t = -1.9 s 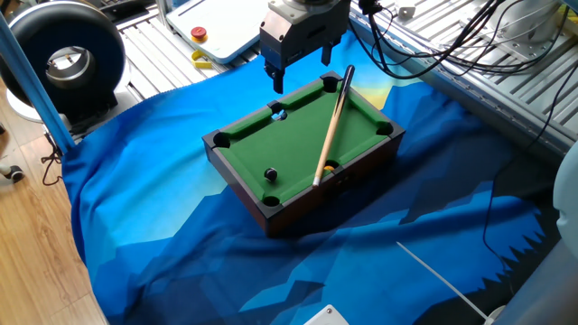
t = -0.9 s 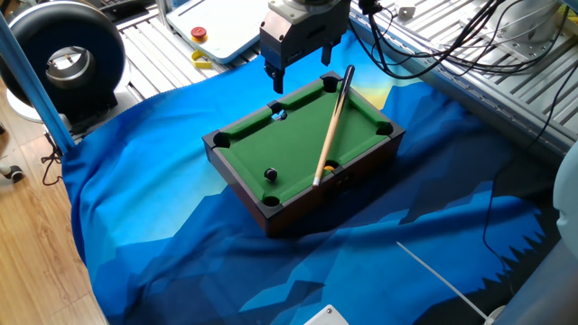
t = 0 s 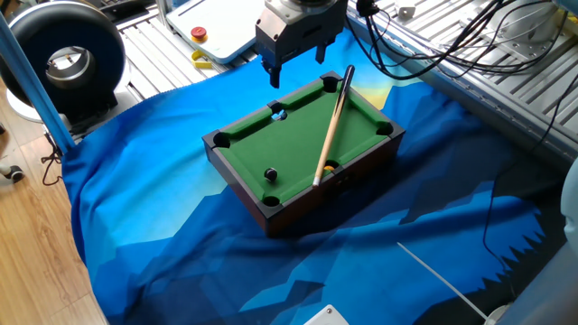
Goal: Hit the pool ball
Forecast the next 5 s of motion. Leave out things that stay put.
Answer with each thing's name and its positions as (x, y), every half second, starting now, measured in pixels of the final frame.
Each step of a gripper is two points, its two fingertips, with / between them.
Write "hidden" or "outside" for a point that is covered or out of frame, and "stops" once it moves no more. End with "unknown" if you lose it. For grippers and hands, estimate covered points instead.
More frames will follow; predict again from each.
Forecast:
gripper: (297, 72)/(300, 71) (296, 71)/(299, 70) (295, 71)/(298, 70) (293, 77)/(297, 76) (298, 75)/(301, 74) (298, 66)/(299, 64) (301, 60)/(301, 57) (298, 55)/(297, 52) (297, 52)/(296, 49) (295, 63)/(294, 61) (301, 75)/(300, 72)

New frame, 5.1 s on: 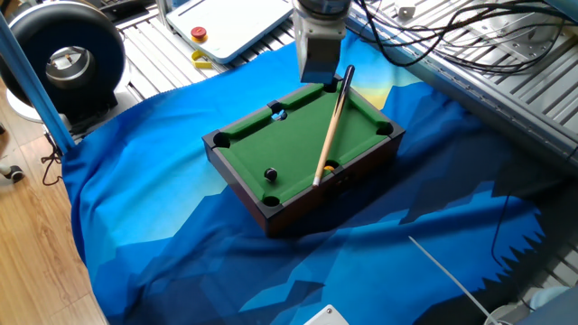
gripper: (302, 75)/(301, 72) (303, 83)/(303, 80) (305, 85)/(305, 82) (306, 85)/(306, 83) (304, 86)/(304, 84) (309, 80)/(308, 77) (306, 71)/(306, 68) (308, 69)/(307, 66) (329, 66)/(328, 63) (346, 60)/(345, 57) (353, 60)/(351, 58)

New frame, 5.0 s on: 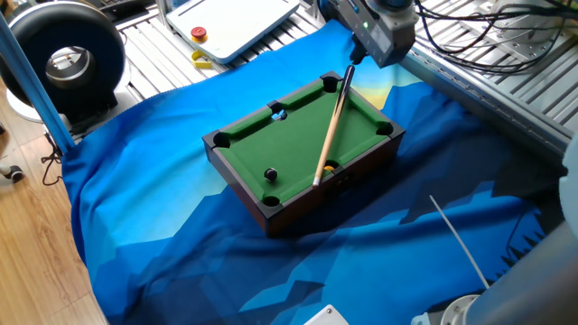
gripper: (352, 60)/(350, 58) (364, 63)/(362, 61) (372, 63)/(370, 60) (375, 69)/(373, 67) (381, 73)/(378, 71) (381, 70)/(378, 68) (374, 74)/(372, 72) (361, 81)/(359, 79) (349, 81)/(347, 79) (344, 87)/(326, 73) (344, 84)/(319, 69)

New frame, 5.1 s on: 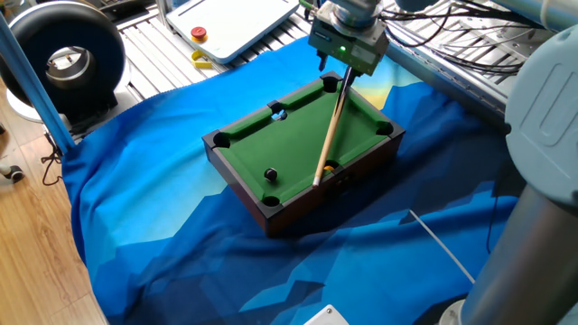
wooden cue stick with black handle: (333, 125) (333, 125) (333, 125) (333, 125) (333, 125) (333, 125) (319, 120) (315, 116) (316, 113) (318, 110) (322, 106)
black pool ball: (270, 174) (270, 174) (270, 174) (270, 174) (270, 174) (270, 174) (270, 174) (238, 141) stops
gripper: (345, 83)/(318, 69) (347, 89)/(321, 75) (351, 96)/(325, 81) (350, 97)/(325, 82) (345, 102)/(321, 86) (327, 108)/(319, 102) (326, 110)/(319, 103) (324, 106)/(322, 104) (328, 103)/(326, 101) (331, 103)/(329, 100) (336, 99)/(335, 96)

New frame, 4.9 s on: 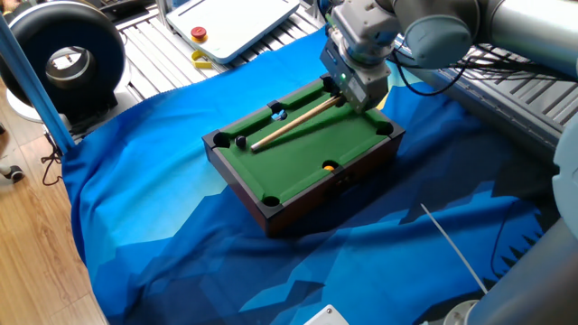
wooden cue stick with black handle: (321, 107) (328, 102) (338, 93) (346, 85) (358, 82) (364, 79) (364, 80) (360, 83) (346, 92) (311, 104) (302, 107)
gripper: (335, 100)/(333, 98) (343, 94)/(342, 92) (352, 87)/(351, 84) (363, 78)/(361, 75) (376, 76)/(374, 74) (381, 76)/(380, 73) (381, 76)/(380, 74) (378, 79)/(376, 76) (363, 88)/(362, 85) (331, 98)/(331, 95) (309, 103)/(308, 100)

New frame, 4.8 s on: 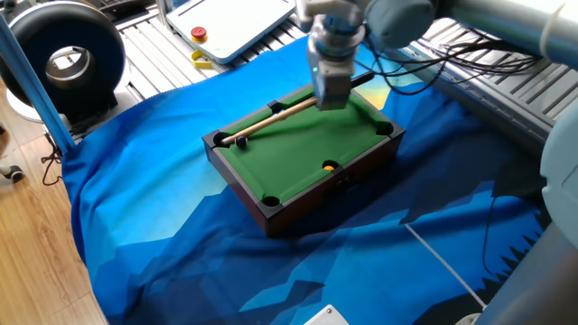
wooden cue stick with black handle: (297, 108) (310, 105) (323, 102) (331, 104) (337, 106) (343, 105) (348, 104) (345, 105) (324, 112) (319, 114) (324, 112)
gripper: (316, 101)/(315, 99) (315, 101)/(314, 98) (338, 97)/(338, 94) (352, 97)/(351, 95) (352, 100)/(351, 97) (359, 98)/(358, 95) (364, 97)/(363, 95) (361, 99)/(360, 97) (342, 107)/(341, 104) (330, 112)/(329, 109) (340, 109)/(339, 107)

